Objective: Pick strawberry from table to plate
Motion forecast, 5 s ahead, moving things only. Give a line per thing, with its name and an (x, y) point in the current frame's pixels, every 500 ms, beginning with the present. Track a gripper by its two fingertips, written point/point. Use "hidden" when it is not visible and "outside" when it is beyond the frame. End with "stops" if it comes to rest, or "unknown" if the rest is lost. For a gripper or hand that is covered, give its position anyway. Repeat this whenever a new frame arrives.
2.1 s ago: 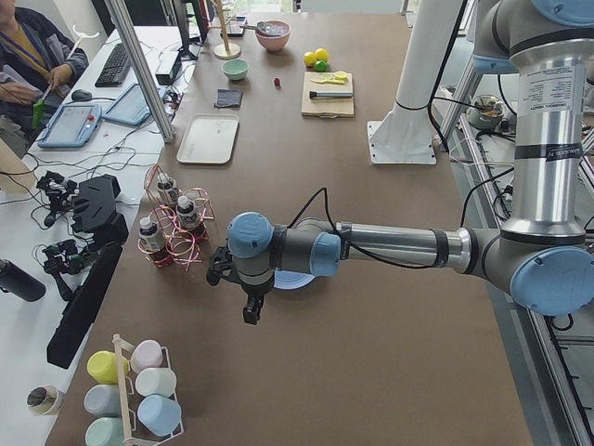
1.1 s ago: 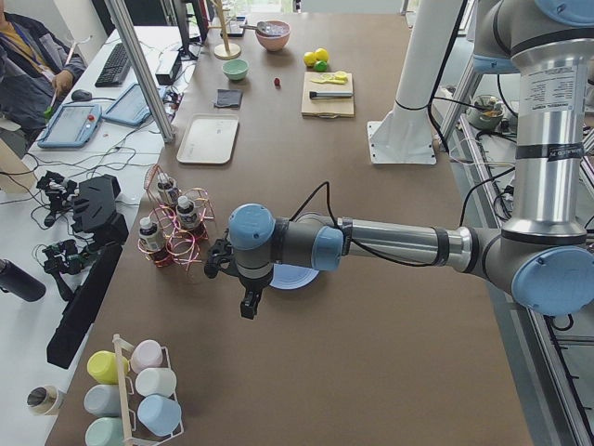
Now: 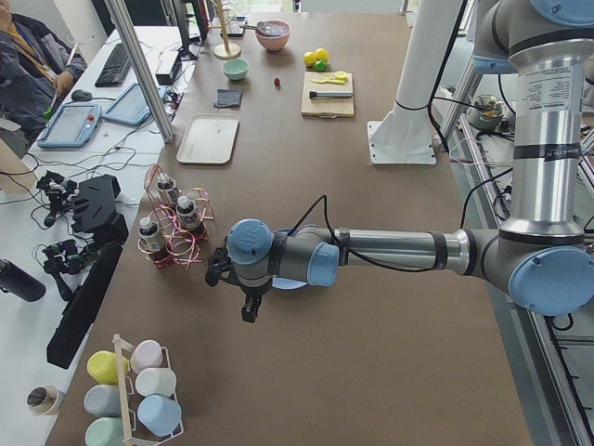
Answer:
blue plate: (290, 259) (290, 259) (290, 259) (290, 259) (290, 259) (290, 259) (289, 251) (285, 213) (284, 176) (294, 146) (296, 144)
robot's left gripper: (253, 315)/(263, 283) (257, 310)/(264, 279) (264, 302)/(270, 274) (272, 298)/(277, 274) (277, 305)/(281, 283) (281, 301)/(284, 283) (284, 290)/(284, 285) (274, 255)/(274, 254) (276, 199)/(276, 197) (290, 166)/(290, 165) (299, 157)/(299, 156)
robot's right gripper: (296, 11)/(294, 3) (296, 12)/(294, 4) (297, 14)/(294, 6) (298, 15)/(295, 7) (298, 16)/(295, 9) (298, 16)/(295, 9) (298, 16)/(295, 8) (297, 16)/(294, 9) (292, 24)/(289, 18) (286, 40)/(283, 33) (285, 53)/(283, 46)

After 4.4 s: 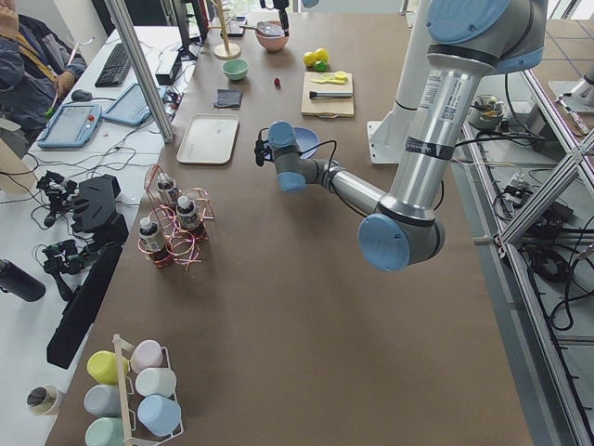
red strawberry: (277, 82) (277, 82) (277, 82) (277, 82) (277, 82) (276, 84) (274, 89) (272, 94) (280, 107) (299, 128) (301, 135)
robot's left gripper: (289, 168)/(289, 167) (298, 158)/(298, 157) (299, 158)/(299, 157) (299, 159)/(299, 158) (299, 165)/(298, 150) (297, 166)/(297, 148) (294, 165)/(294, 148) (287, 168)/(286, 151) (264, 199)/(265, 180) (247, 219)/(251, 197) (245, 221)/(249, 199)
robot's right gripper: (286, 38)/(283, 32) (285, 52)/(283, 45) (283, 66)/(281, 58) (275, 79)/(273, 71) (276, 84)/(273, 75) (276, 85)/(274, 79) (274, 85)/(273, 82) (267, 90)/(267, 87) (278, 112)/(278, 109) (298, 134)/(299, 130) (299, 139)/(299, 136)

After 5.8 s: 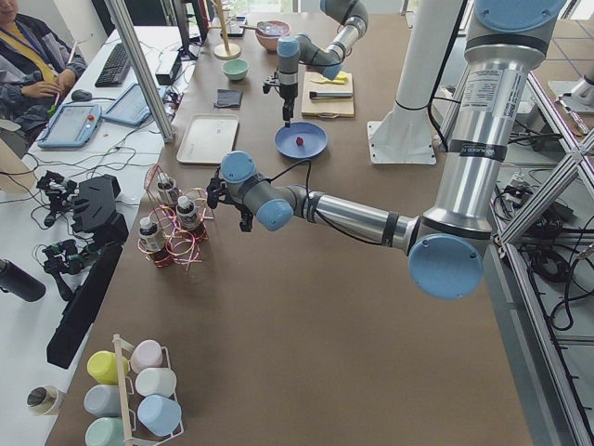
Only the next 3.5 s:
robot's left gripper: (248, 228)/(251, 205) (237, 244)/(243, 219) (227, 275)/(237, 245) (231, 289)/(240, 258) (231, 304)/(239, 272) (237, 315)/(243, 281) (238, 317)/(243, 283) (243, 320)/(247, 286)
robot's right gripper: (287, 127)/(290, 118) (269, 79)/(272, 72) (271, 44)/(270, 36) (279, 17)/(277, 11) stops

